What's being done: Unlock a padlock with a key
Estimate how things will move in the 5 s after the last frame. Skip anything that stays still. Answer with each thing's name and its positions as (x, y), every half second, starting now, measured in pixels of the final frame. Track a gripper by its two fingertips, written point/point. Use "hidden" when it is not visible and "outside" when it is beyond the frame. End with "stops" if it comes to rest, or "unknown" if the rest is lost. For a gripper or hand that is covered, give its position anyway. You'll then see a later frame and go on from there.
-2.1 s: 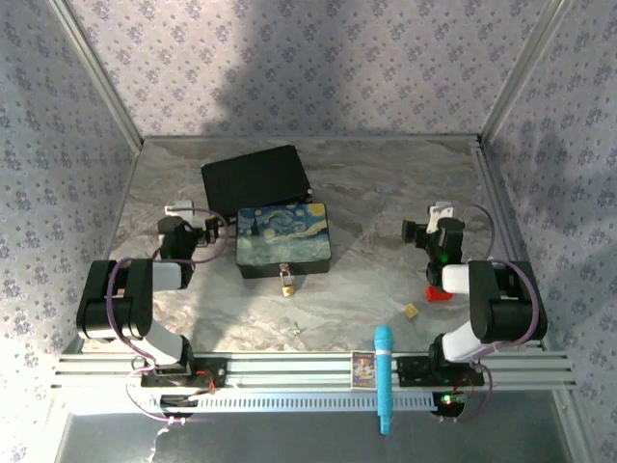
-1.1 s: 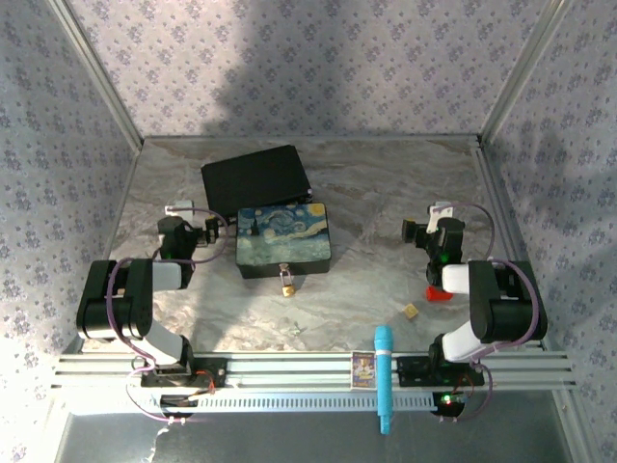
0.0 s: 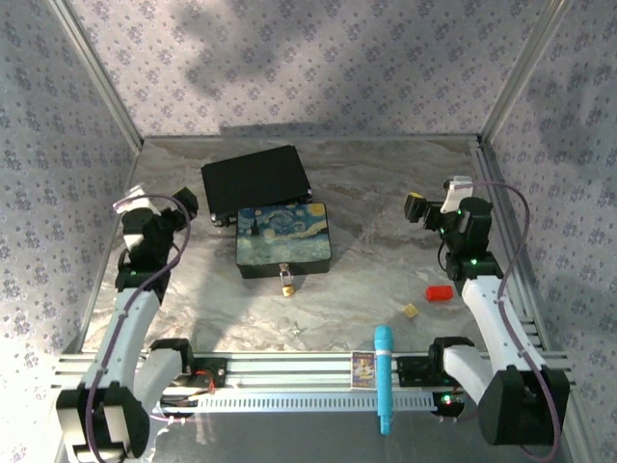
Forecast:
small silver key: (296, 330) (296, 330) hidden hidden hidden (302, 333) (301, 326) (292, 314) (278, 304) stops
robot's left gripper: (145, 211)/(173, 190) (218, 272)/(240, 256) (243, 296)/(263, 285) (242, 295)/(263, 284) (241, 294)/(262, 282) (243, 296)/(262, 284) (273, 296)/(287, 285) (286, 297)/(287, 271) (275, 288)/(271, 269) (269, 289)/(268, 280) (266, 285)/(266, 285)
robot's right gripper: (418, 194)/(454, 196) (342, 265)/(371, 261) (294, 322)/(314, 314) (291, 328)/(304, 322) (297, 330)/(306, 326) (306, 325)/(306, 324) (305, 319)/(306, 319) (295, 297)/(295, 297) (271, 294)/(271, 294) (274, 296)/(274, 296) (282, 299)/(282, 299)

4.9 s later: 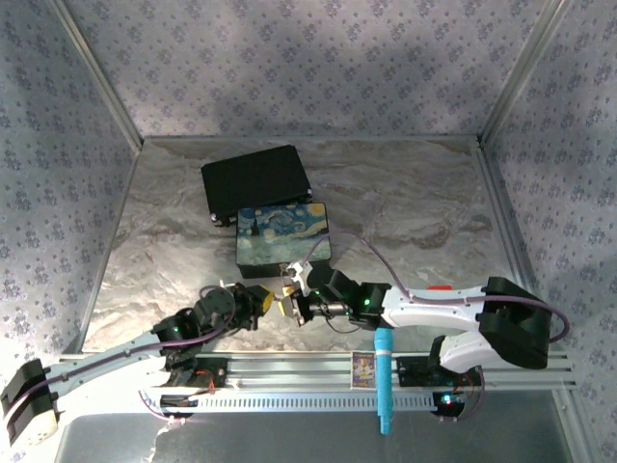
small silver key: (277, 302) (279, 289) (280, 275) (282, 266) (284, 266) (287, 267) (297, 273) (318, 288) (317, 293) (310, 292) (308, 287)
robot's left gripper: (266, 285)/(266, 285) (263, 263)/(263, 263) (271, 245)/(271, 245) (275, 241)/(275, 241) (277, 243)/(277, 243) (277, 244)/(277, 244) (260, 258)/(269, 243) (260, 276)/(282, 269) (268, 277)/(284, 272) (275, 277)/(285, 275) (281, 274)/(281, 274)
robot's right gripper: (281, 299)/(281, 299) (289, 279)/(314, 270) (290, 259)/(298, 258) (287, 261)/(290, 260) (290, 264)/(293, 264) (293, 262)/(293, 262) (304, 266)/(304, 266) (327, 286)/(327, 286) (323, 293)/(323, 293) (316, 292)/(316, 292) (314, 287)/(314, 287)

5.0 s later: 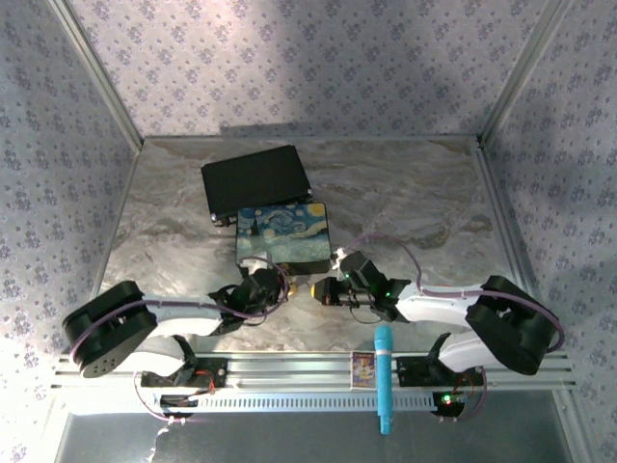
robot's left gripper: (281, 274)/(281, 274) (286, 276)/(286, 276) (287, 276)/(287, 276) (287, 274)/(287, 274) (287, 275)/(287, 275) (286, 274)/(286, 274) (286, 275)/(286, 275) (291, 274)/(291, 274) (295, 275)/(295, 275) stops
robot's right gripper: (314, 287)/(314, 287) (311, 298)/(311, 298) (310, 301)/(310, 301) (308, 296)/(308, 296) (311, 297)/(311, 297) (306, 293)/(306, 293) (306, 292)/(307, 293) (310, 291)/(310, 291) (311, 288)/(311, 288) (307, 291)/(308, 292) (305, 296)/(305, 296)

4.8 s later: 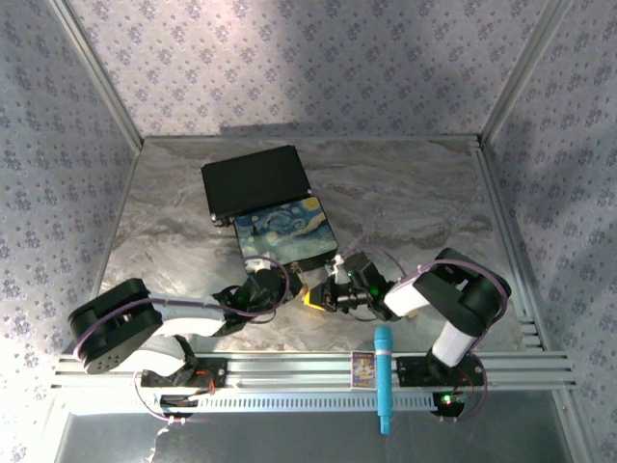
brass padlock: (302, 284) (300, 283) (298, 283) (296, 283) (291, 283) stops
robot's left gripper: (293, 275)/(296, 273) (290, 276)/(298, 270) (289, 282)/(303, 273) (292, 278)/(293, 277) (284, 280)/(285, 279) (286, 283)/(287, 282) (290, 284)/(290, 284) (290, 285)/(291, 284) (289, 284)/(289, 284) (289, 283)/(290, 282) (288, 288)/(288, 288)
robot's right gripper: (306, 296)/(306, 296) (305, 294)/(305, 294) (304, 289)/(305, 289) (304, 290)/(304, 290) (304, 280)/(327, 284) (321, 299)/(341, 287) (297, 302)/(307, 291) (298, 299)/(302, 294) (298, 296)/(299, 296) (301, 294)/(301, 293) (307, 281)/(314, 279)

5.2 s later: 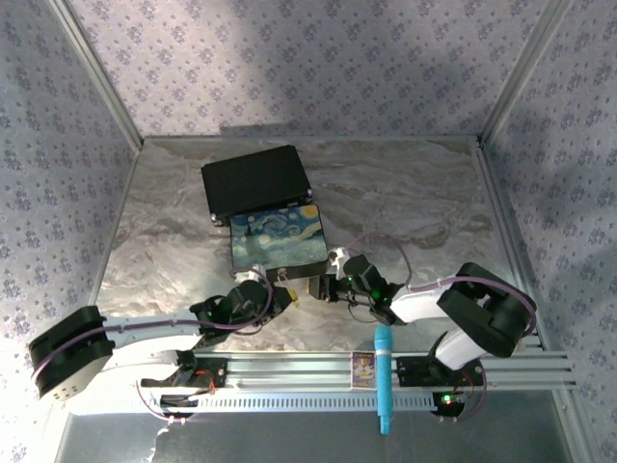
small silver key: (295, 304) (290, 308) hidden hidden hidden hidden hidden (266, 307) hidden hidden hidden
brass padlock: (287, 289) (283, 292) hidden hidden hidden hidden hidden (269, 294) stops
Starry Night tin box: (279, 243) (275, 246) (272, 244) stops
robot's left gripper: (286, 288)/(287, 288) (278, 293)/(279, 292) (275, 291)/(276, 291) (269, 290)/(275, 289) (258, 293)/(265, 293) (267, 293)/(277, 294) (254, 278)/(292, 279) (225, 289)/(254, 276) (221, 293)/(246, 275) stops
robot's right gripper: (309, 279)/(317, 278) (310, 267)/(334, 264) (309, 247)/(334, 246) (306, 246)/(330, 245) (302, 244)/(327, 244) (302, 244)/(326, 244) (311, 246)/(342, 244) (294, 271)/(319, 260) (263, 296)/(280, 285) (264, 297)/(275, 290) (273, 294)/(277, 292)

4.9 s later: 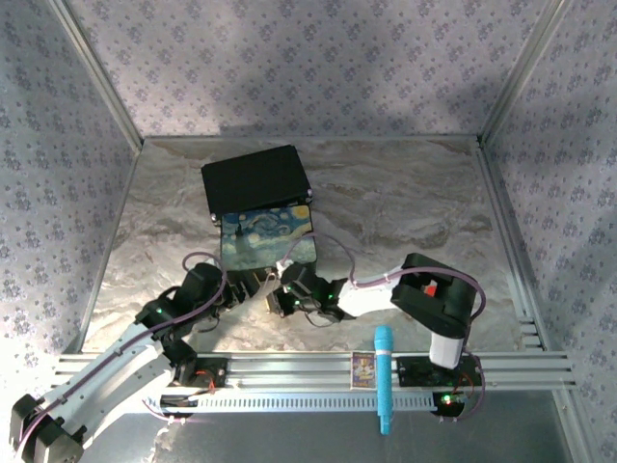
small silver key: hidden (282, 307) (283, 306) (282, 299) hidden hidden hidden hidden (319, 285) (345, 289) (350, 293)
brass padlock: (271, 294) (284, 289) (286, 289) (286, 287) (294, 282) (303, 276) (315, 265) (310, 272) (321, 273) (348, 279) (354, 284)
Starry Night tin box: (268, 244) (274, 239) (276, 238) (277, 236) (278, 231) (279, 229) (277, 228) (274, 230) (273, 230) (268, 231) (267, 231)
robot's left gripper: (222, 293)/(247, 276) (227, 248)/(264, 256) (248, 249)/(264, 265) (253, 249)/(265, 264) (257, 248)/(268, 262) (260, 248)/(270, 262) (260, 247)/(270, 261) (253, 248)/(267, 264) (234, 243)/(262, 261) (209, 256)/(244, 261) (206, 252)/(243, 252)
robot's right gripper: (270, 295)/(275, 293) (283, 290)/(286, 289) (286, 288)/(288, 288) (286, 283)/(289, 283) (289, 274)/(290, 274) (294, 269)/(296, 269) (304, 257)/(305, 258) (308, 266)/(310, 267) (323, 274)/(325, 275) (350, 280)/(353, 280) (356, 285)/(370, 285)

